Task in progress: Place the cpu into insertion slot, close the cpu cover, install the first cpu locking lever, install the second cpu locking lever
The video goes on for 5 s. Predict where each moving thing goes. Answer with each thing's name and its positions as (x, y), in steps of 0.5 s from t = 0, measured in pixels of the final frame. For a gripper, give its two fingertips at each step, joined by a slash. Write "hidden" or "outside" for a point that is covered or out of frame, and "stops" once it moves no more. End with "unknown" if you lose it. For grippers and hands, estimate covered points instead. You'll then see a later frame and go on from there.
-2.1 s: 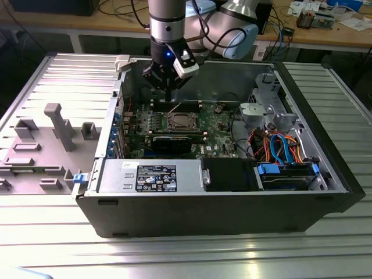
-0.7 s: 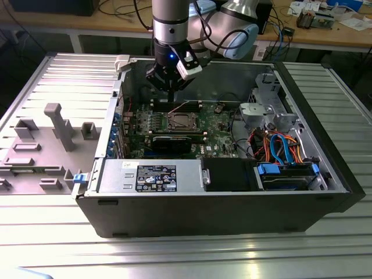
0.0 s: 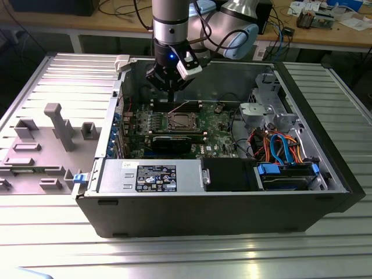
gripper: (171, 101)/(171, 101) (171, 101)/(171, 101) (174, 102)/(174, 102) (176, 103)/(176, 103) (177, 104)/(177, 104) (177, 105)/(177, 105) (178, 105)/(177, 105) (179, 105)/(179, 105) (180, 106)/(180, 106) (182, 106)/(182, 106) (184, 107)/(183, 107)

